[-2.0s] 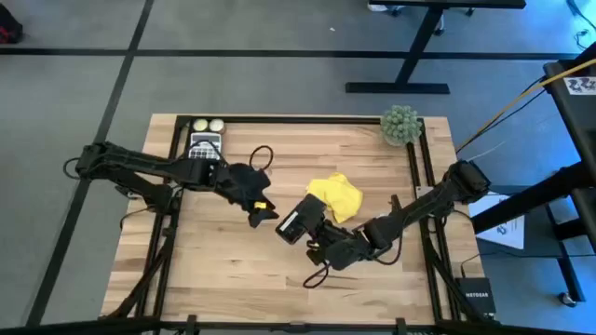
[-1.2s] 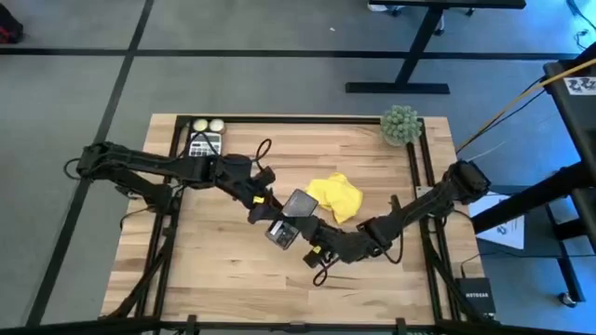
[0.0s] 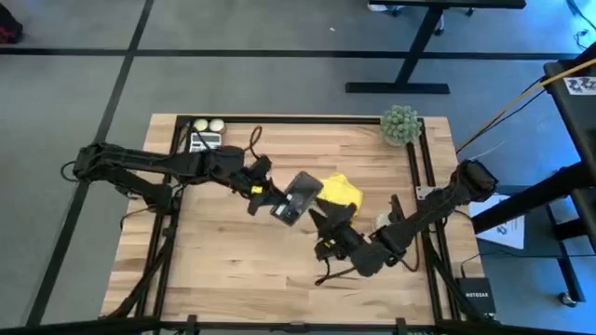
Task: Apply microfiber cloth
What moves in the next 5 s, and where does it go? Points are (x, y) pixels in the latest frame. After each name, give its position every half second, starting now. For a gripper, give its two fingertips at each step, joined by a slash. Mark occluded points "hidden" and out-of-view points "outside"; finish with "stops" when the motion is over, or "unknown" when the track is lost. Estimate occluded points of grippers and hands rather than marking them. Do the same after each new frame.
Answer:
black smartphone: (297, 198) (297, 175) (293, 179) (308, 185) (328, 197) (329, 206) (328, 206) (328, 203) (329, 186) (332, 173) (340, 174)
spray bottle with black nozzle: (388, 219) (388, 219) (388, 219) (388, 219) (382, 219) (356, 222) stops
left gripper: (287, 204)/(290, 200) (287, 181)/(290, 178) (284, 184)/(287, 181) (300, 190)/(303, 187) (319, 202)/(322, 198) (319, 210)/(322, 207) (319, 211)/(322, 207) (319, 208)/(322, 204) (320, 193)/(323, 189) (323, 181)/(326, 177) (332, 182)/(335, 178)
right gripper: (308, 209)/(316, 198) (319, 238)/(332, 220) (372, 240)/(388, 234) (416, 232)/(431, 227) (392, 228)/(407, 217) (367, 245)/(369, 226) (371, 242)/(376, 219) (375, 238)/(381, 212) (381, 231)/(383, 205) (383, 225)/(382, 199) (372, 226)/(373, 200)

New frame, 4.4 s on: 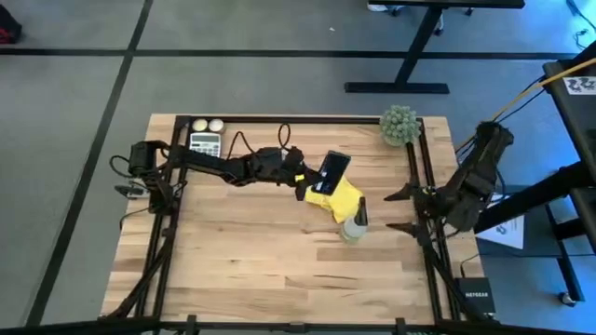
black smartphone: (331, 173) (339, 174) (347, 175) (352, 176) (355, 177) (359, 181) (360, 185) (359, 183) (349, 175) (324, 173) (294, 181)
left gripper: (321, 181)/(324, 177) (330, 182)/(333, 178) (339, 183)/(342, 179) (345, 184)/(348, 180) (348, 185)/(351, 181) (353, 189)/(356, 185) (354, 192)/(357, 188) (352, 190)/(355, 186) (341, 182)/(344, 178) (317, 180)/(320, 177) (288, 189)/(290, 185)
right gripper: (386, 225)/(384, 199) (375, 226)/(375, 200) (364, 227)/(367, 201) (357, 227)/(360, 202) (354, 226)/(356, 203) (351, 225)/(352, 204) (351, 223)/(352, 203) (353, 223)/(354, 202) (367, 220)/(367, 196) (378, 213)/(378, 188) (357, 200)/(355, 177)

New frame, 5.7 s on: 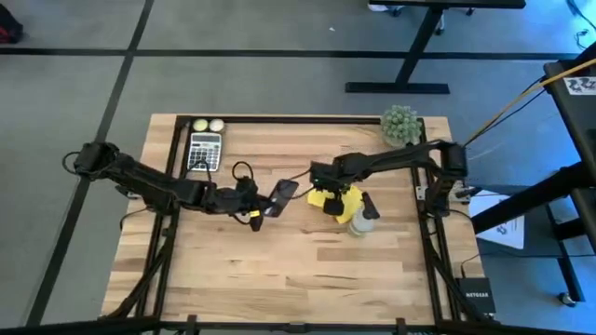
black smartphone: (280, 198) (273, 191) (278, 188) (282, 184) (285, 178) stops
yellow microfiber cloth: (335, 196) (332, 199) (303, 190) (287, 189) (289, 202) (288, 204) (289, 185) (288, 176) (293, 181) (286, 202) (287, 206)
left gripper: (274, 206)/(276, 202) (267, 200)/(269, 196) (274, 198)/(275, 194) (278, 195)/(279, 191) (280, 190)/(281, 186) stops
right gripper: (333, 203)/(331, 182) (328, 198)/(328, 193) (303, 192)/(304, 186) (289, 193)/(290, 186) (291, 202)/(292, 196) (292, 207)/(292, 201) (293, 190)/(294, 184) (293, 181)/(295, 175) (297, 187)/(299, 180) (290, 204)/(292, 198) (290, 207)/(292, 201)

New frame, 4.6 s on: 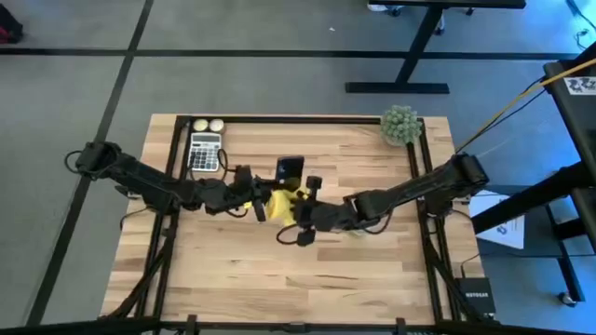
black smartphone: (288, 180) (288, 181) (288, 182) (283, 193) (269, 218) (254, 243) (245, 258) (244, 257) (243, 255) (248, 251) (254, 246)
yellow microfiber cloth: (285, 206) (287, 206) (289, 206) (295, 211) (307, 221) (318, 231) (321, 241) (310, 250) (300, 260) (293, 262) (286, 262)
left gripper: (283, 187)/(284, 183) (283, 188)/(284, 185) (283, 190)/(284, 186) (277, 200)/(278, 196) (262, 222)/(264, 218) (247, 244)/(250, 240) (238, 257)/(241, 253) (236, 256)/(240, 252) (235, 255)/(239, 251) (240, 250)/(243, 246) (246, 244)/(250, 240)
right gripper: (289, 207)/(291, 201) (290, 207)/(292, 201) (292, 207)/(293, 200) (298, 211)/(300, 204) (311, 222)/(313, 215) (324, 233)/(326, 226) (327, 242)/(330, 236) (316, 250)/(318, 244) (305, 258)/(307, 252) (298, 259)/(300, 253) (292, 258)/(293, 252)

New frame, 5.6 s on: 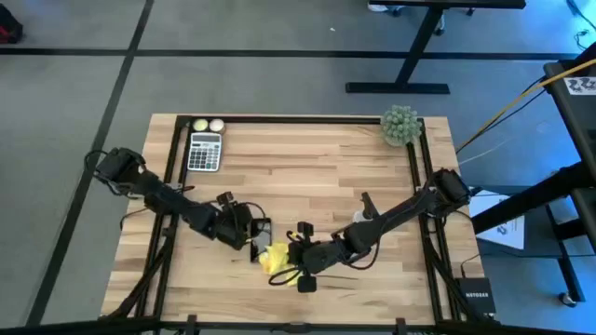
yellow microfiber cloth: (278, 262) (291, 205) (303, 169) stops
left gripper: (253, 237)/(257, 234) (245, 229)/(244, 221) (239, 224)/(237, 214) (241, 218)/(238, 207) (243, 201)/(240, 192) (241, 183)/(241, 181) (236, 181)/(236, 178) (234, 179)/(234, 177) (232, 182)/(232, 179) (232, 184)/(232, 182) (232, 187)/(232, 185)
right gripper: (285, 258)/(286, 251) (291, 206)/(292, 200) (300, 173)/(300, 165) (316, 165)/(317, 153) (340, 162)/(342, 152) (370, 171)/(370, 168) (371, 179)/(371, 176) (372, 178)/(372, 175) (372, 177)/(372, 174) (369, 176)/(369, 174) (368, 180)/(368, 177)

